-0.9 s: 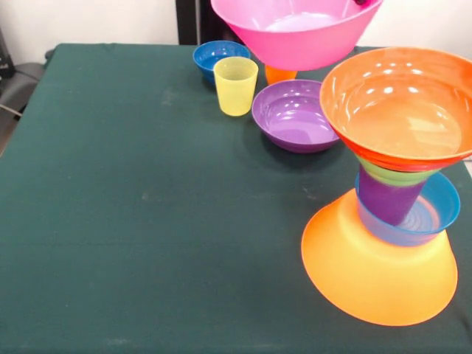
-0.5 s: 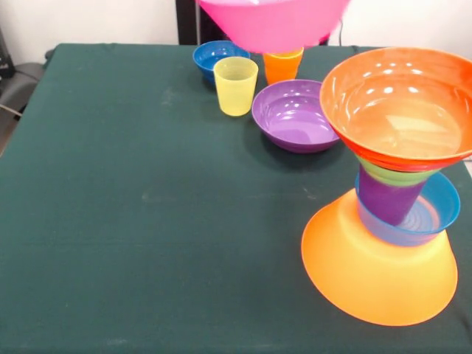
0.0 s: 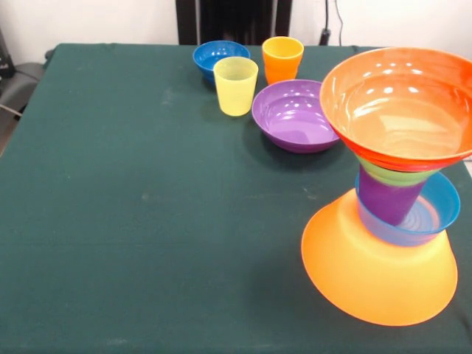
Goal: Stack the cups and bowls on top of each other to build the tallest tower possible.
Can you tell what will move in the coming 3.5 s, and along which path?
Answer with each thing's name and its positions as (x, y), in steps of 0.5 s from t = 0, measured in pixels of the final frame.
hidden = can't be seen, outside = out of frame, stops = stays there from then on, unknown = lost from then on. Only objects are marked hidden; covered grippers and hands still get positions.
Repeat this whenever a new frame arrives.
large pink bowl: hidden hidden (265, 1) (319, 1) (337, 4) (358, 7) (397, 5) (413, 9)

